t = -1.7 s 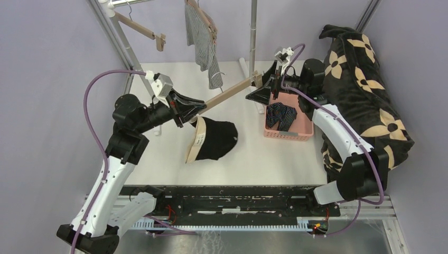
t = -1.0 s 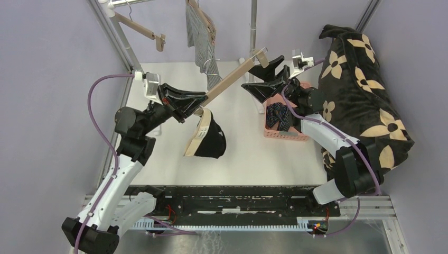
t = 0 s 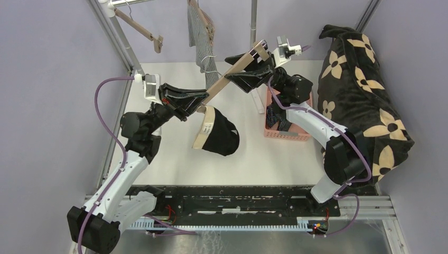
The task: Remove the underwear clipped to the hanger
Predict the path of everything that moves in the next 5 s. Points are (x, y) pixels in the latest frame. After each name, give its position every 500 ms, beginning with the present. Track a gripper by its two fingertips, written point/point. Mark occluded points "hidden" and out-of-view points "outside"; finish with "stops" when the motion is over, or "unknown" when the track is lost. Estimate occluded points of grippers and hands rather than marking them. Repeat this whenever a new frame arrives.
black underwear with beige waistband: (217, 133) (216, 129) (218, 130) (217, 129) (217, 139) (218, 147) stops
robot's left gripper: (207, 91)/(208, 92) (206, 88)/(206, 88) (205, 84)/(208, 91) (194, 84)/(205, 97) (205, 95)/(205, 96) (203, 90)/(208, 95) (206, 86)/(209, 91) (209, 94)/(211, 96) (210, 94)/(211, 95) (212, 96)/(212, 96) (210, 94)/(215, 106)
robot's right gripper: (226, 74)/(226, 58) (224, 68)/(223, 64) (223, 67)/(223, 66) stops

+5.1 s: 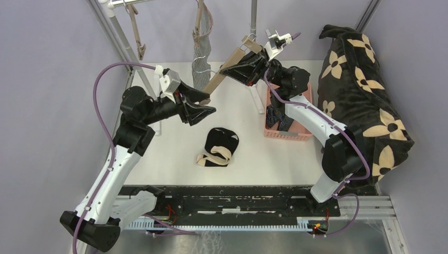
wooden clip hanger: (225, 69) (225, 69) (226, 69) (227, 69) (229, 72) (233, 75) (232, 78) (231, 86) (228, 86) (226, 81) (223, 76)
robot's left gripper: (209, 95)/(215, 107) (205, 89)/(212, 100) (208, 91)/(212, 97) (211, 93)/(213, 97) (216, 96)/(216, 96) (215, 98)/(215, 98) (210, 87)/(213, 100) (207, 82)/(213, 96) (207, 85)/(212, 101) (210, 94)/(214, 108) (212, 98)/(212, 98)
robot's right gripper: (220, 69)/(220, 68) (220, 68)/(220, 68) (220, 68)/(220, 68) (222, 69)/(222, 68) (224, 72)/(224, 72) (227, 76)/(227, 75) (226, 81)/(226, 80) (226, 85)/(226, 84) (224, 84)/(224, 84) (220, 79)/(220, 78) (220, 75)/(220, 74)

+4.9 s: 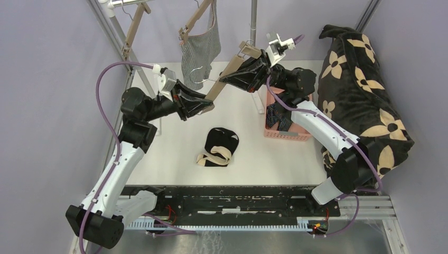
black underwear with beige waistband: (218, 147) (218, 147) (218, 147) (218, 147) (218, 147) (222, 137) (232, 112) (257, 103) (282, 93) (283, 99) (283, 101)
wooden clip hanger: (225, 78) (213, 59) (171, 53) (163, 82) (158, 71) (162, 43) (165, 33) (158, 25) (151, 18) (156, 13) (154, 17)
robot's left gripper: (211, 98)/(213, 101) (210, 92)/(210, 92) (174, 79)/(174, 79) (156, 107)/(156, 107) (152, 93)/(152, 93) (157, 55)/(157, 55) (163, 53)/(163, 53) (160, 43)/(160, 43) (152, 34)/(152, 34) (157, 32)/(157, 32) (151, 32)/(159, 31)
robot's right gripper: (220, 75)/(220, 75) (220, 81)/(218, 65) (219, 97)/(229, 79) (221, 140)/(231, 125) (222, 156)/(229, 144) (229, 141)/(229, 141) (238, 111)/(238, 111) (271, 90)/(271, 90) (289, 93)/(289, 93) (290, 99)/(290, 99) (287, 104)/(287, 104)

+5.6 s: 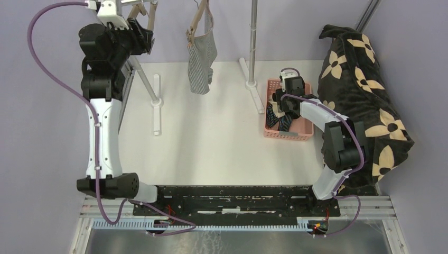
grey striped underwear: (202, 55) (199, 54) (201, 55) (200, 53) (202, 53) (205, 45) (207, 44) (207, 41) (199, 40) (200, 62) (199, 103)
wooden clip hanger: (198, 16) (198, 16) (199, 16) (199, 16) (200, 15) (201, 13) (201, 11) (197, 10) (190, 10) (193, 31) (207, 77)
robot's left gripper: (139, 32)/(152, 32) (139, 34)/(149, 33) (179, 4)/(186, 4) (188, 17)/(199, 17) (194, 20)/(203, 20) (197, 20)/(198, 20) (198, 17)/(199, 17) (195, 19)/(196, 19) (189, 14)/(190, 14) (186, 41)/(187, 41) (196, 95)/(197, 96)
robot's right gripper: (281, 107)/(293, 105) (286, 93)/(303, 91) (292, 86)/(310, 85) (290, 87)/(309, 86) (289, 87)/(307, 86) (287, 88)/(306, 87) (287, 88)/(305, 87) (286, 88)/(304, 86) (284, 89)/(303, 87) (282, 90)/(300, 88) (265, 76)/(282, 69)

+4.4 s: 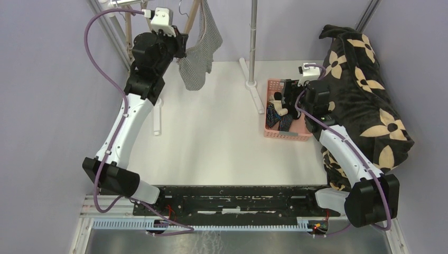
grey striped underwear: (200, 53) (197, 101) (210, 109) (224, 117) (225, 121) (228, 122) (227, 121) (216, 130) (197, 134) (215, 137) (211, 128)
wooden clip hanger: (190, 21) (206, 74) (212, 88) (216, 98) (217, 94) (220, 97) (220, 97) (220, 97) (220, 90) (229, 83) (230, 72)
robot's left gripper: (185, 35)/(186, 35) (194, 84)/(195, 84) (190, 102)/(191, 102) (195, 107)/(196, 108) (197, 103)/(197, 103) (199, 105)/(199, 106) (199, 105)/(200, 106) (199, 104)/(199, 105) (199, 102)/(199, 102) (210, 97)/(210, 98) (212, 85)/(212, 85)
robot's right gripper: (283, 90)/(301, 88) (270, 80)/(289, 75) (258, 82)/(265, 68) (257, 85)/(259, 71) (250, 91)/(250, 76) (243, 92)/(242, 79) (241, 87)/(242, 79) (242, 85)/(243, 83) (243, 90)/(247, 75) (241, 78)/(246, 65) (243, 74)/(245, 59)

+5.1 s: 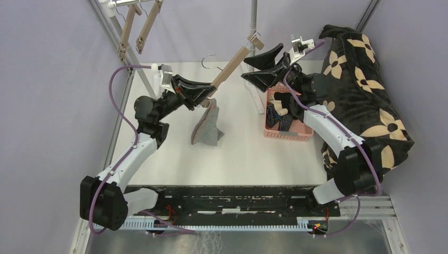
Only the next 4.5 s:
grey striped underwear: (207, 125) (229, 132) (228, 130) (231, 130) (232, 130) (233, 130) (239, 145) stops
wooden clip hanger: (230, 69) (240, 71) (244, 70) (245, 69) (246, 70) stops
robot's left gripper: (214, 85)/(215, 86) (224, 87)/(224, 88) (230, 87)/(230, 88) (229, 86)/(230, 89) (223, 83)/(231, 97) (225, 94)/(227, 98) (223, 92)/(228, 100) (228, 84)/(232, 92) (235, 86)/(236, 90) (237, 88)/(237, 90)

